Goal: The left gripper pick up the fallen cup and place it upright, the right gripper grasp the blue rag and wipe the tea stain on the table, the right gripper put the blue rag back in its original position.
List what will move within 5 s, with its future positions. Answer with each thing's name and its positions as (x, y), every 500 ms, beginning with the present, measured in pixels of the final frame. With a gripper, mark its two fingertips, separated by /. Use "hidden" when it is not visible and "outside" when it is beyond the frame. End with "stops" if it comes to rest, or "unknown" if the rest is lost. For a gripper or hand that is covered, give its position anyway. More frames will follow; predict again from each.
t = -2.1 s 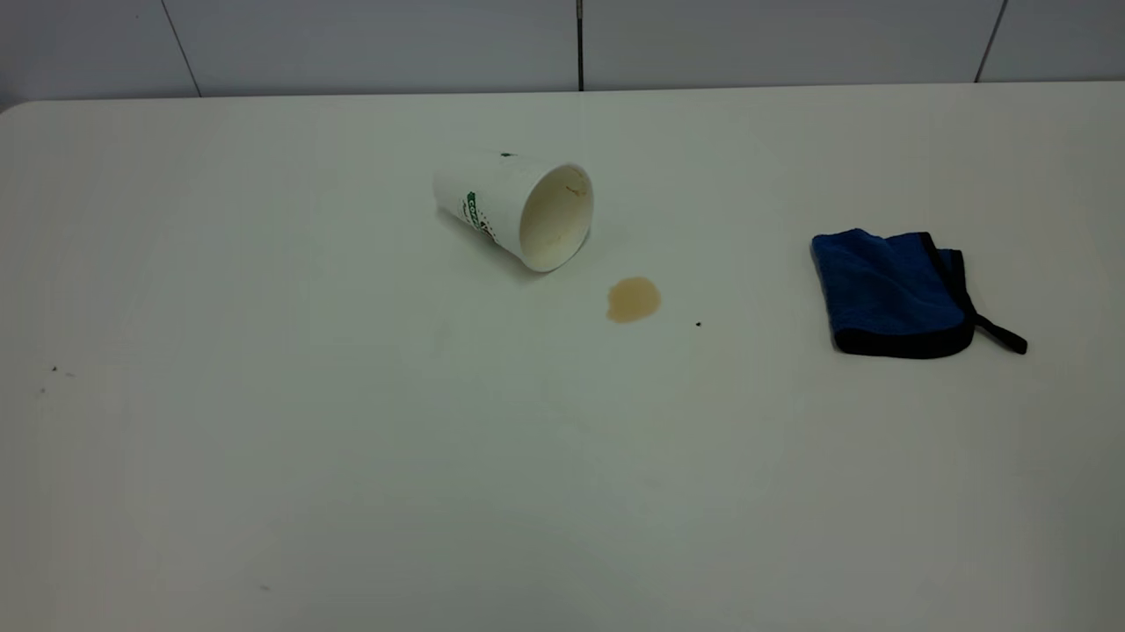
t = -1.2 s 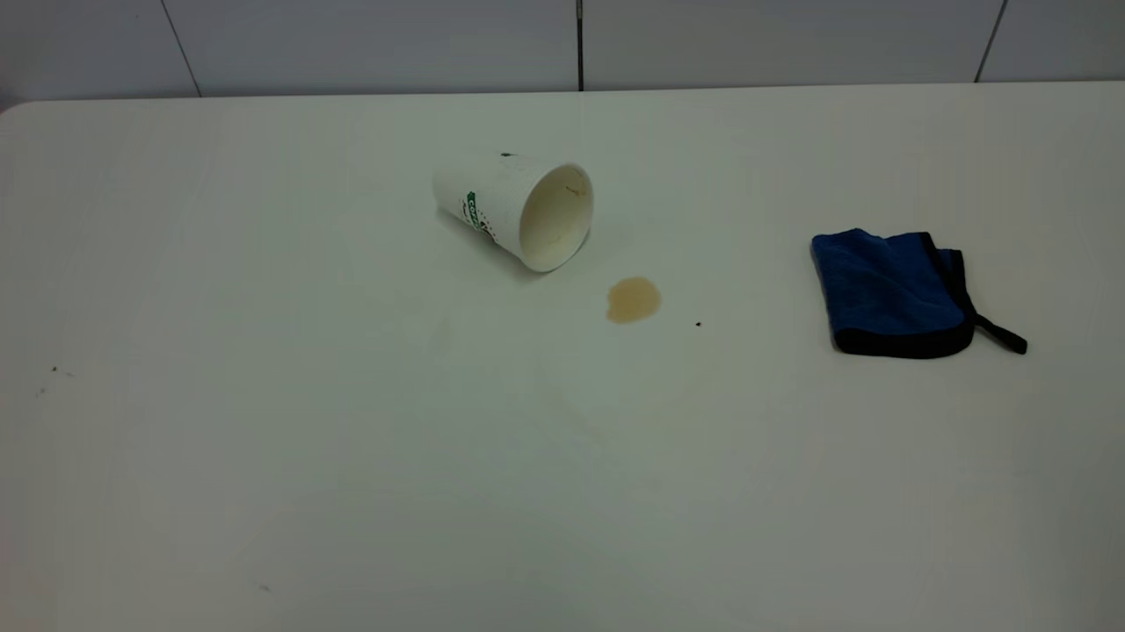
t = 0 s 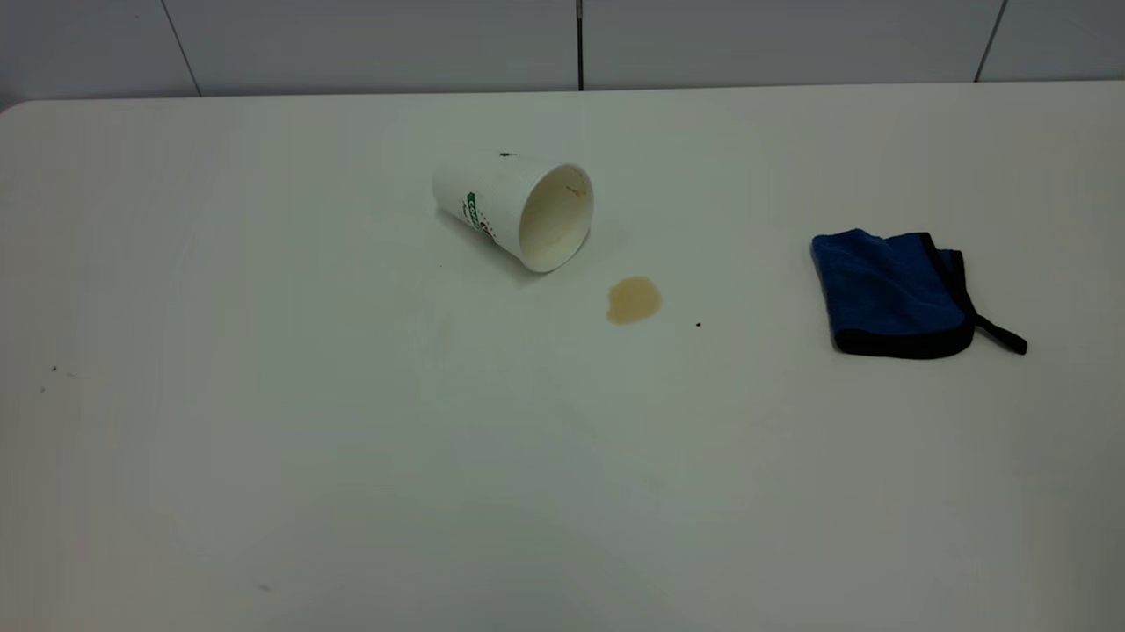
white paper cup: (517, 211) (517, 211) (517, 211) (517, 211) (517, 211) (517, 211) (513, 209) (498, 204) (469, 195) (441, 185) (425, 185)
robot's left gripper: outside outside (273, 88)/(343, 115) (491, 109)/(553, 153) (505, 112)/(559, 163) (510, 147)/(557, 199) (509, 148)/(552, 199) (492, 159)/(519, 191) (464, 116)/(464, 116) (397, 117)/(397, 117) (385, 186)/(385, 186)

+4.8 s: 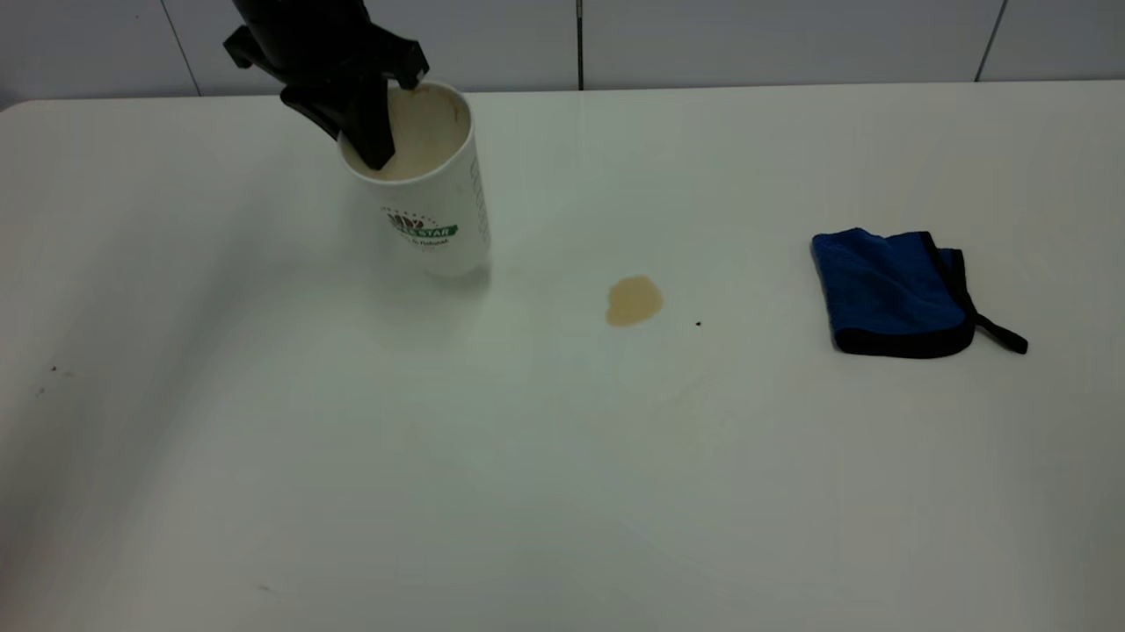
white paper cup: (422, 179) (432, 197) (442, 215) (448, 225) stops
robot's left gripper: (381, 154)/(382, 154) (396, 190)/(397, 190) (401, 197)/(420, 201) (382, 133)/(428, 140) outside outside outside outside outside outside outside

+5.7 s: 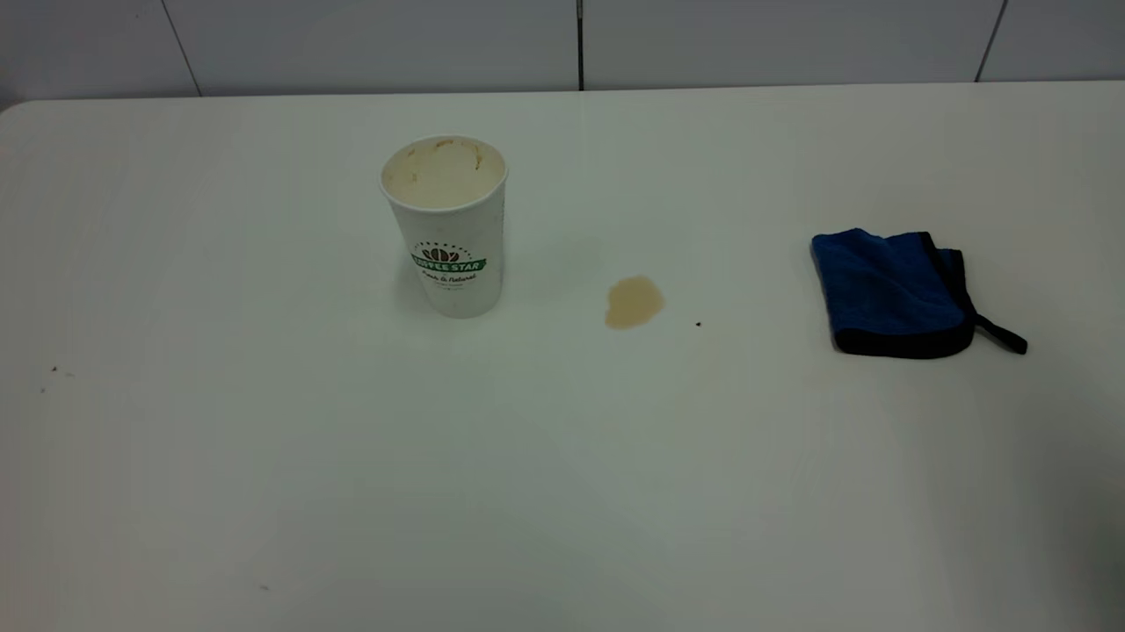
blue rag with black trim: (898, 295) (898, 295) (898, 295) (804, 296) (710, 296) (655, 340) (731, 361) (896, 297) (916, 290) stops
robot's right gripper: outside (956, 222)/(1027, 201) (877, 251)/(934, 230) (879, 293)/(903, 280) (732, 267)/(736, 263) (612, 333)/(616, 329) (741, 360)/(744, 356) (903, 282)/(914, 279) (905, 98)/(982, 87) outside outside

